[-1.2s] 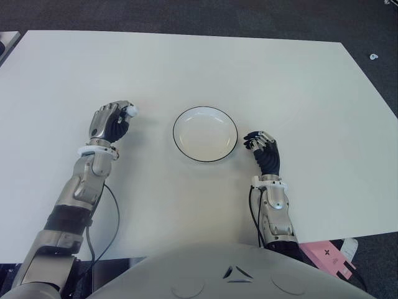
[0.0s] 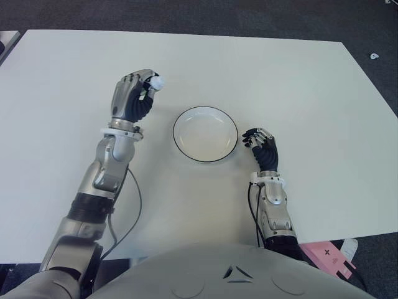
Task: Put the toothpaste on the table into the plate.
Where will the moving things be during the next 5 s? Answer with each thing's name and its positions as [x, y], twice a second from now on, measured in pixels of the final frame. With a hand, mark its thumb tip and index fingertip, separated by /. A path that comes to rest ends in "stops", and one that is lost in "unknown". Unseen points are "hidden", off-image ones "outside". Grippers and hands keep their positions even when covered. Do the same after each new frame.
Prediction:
green toothpaste tube with white cap: [147, 91] [176, 86] [200, 98] [203, 106] [205, 115] [202, 121] [201, 122] [200, 134] [192, 144] [186, 154] [183, 156]
white plate with dark rim: [205, 134] [205, 134] [205, 134] [205, 134] [205, 134] [205, 133] [204, 134] [205, 140] [198, 148] [193, 158] [192, 160]
left robot hand: [154, 85]/[157, 76] [183, 81]/[190, 72] [207, 95]/[214, 88] [212, 106]/[218, 101] [215, 118]/[221, 115] [211, 128]/[218, 126] [210, 130]/[217, 129] [207, 141]/[214, 140] [200, 151]/[207, 150] [195, 160]/[203, 160] [193, 162]/[201, 161]

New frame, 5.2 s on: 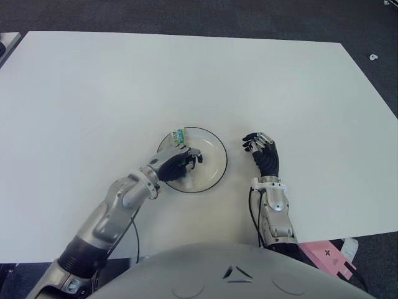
left robot hand: [193, 163]/[200, 161] [200, 165]/[205, 146] [208, 169]/[208, 132] [201, 157]/[193, 118] [193, 143]/[176, 104] [177, 125]/[155, 95] [157, 123]/[138, 105] [143, 125]/[131, 115] [140, 132]/[140, 129] [141, 138]/[149, 139] [146, 140]/[154, 143]

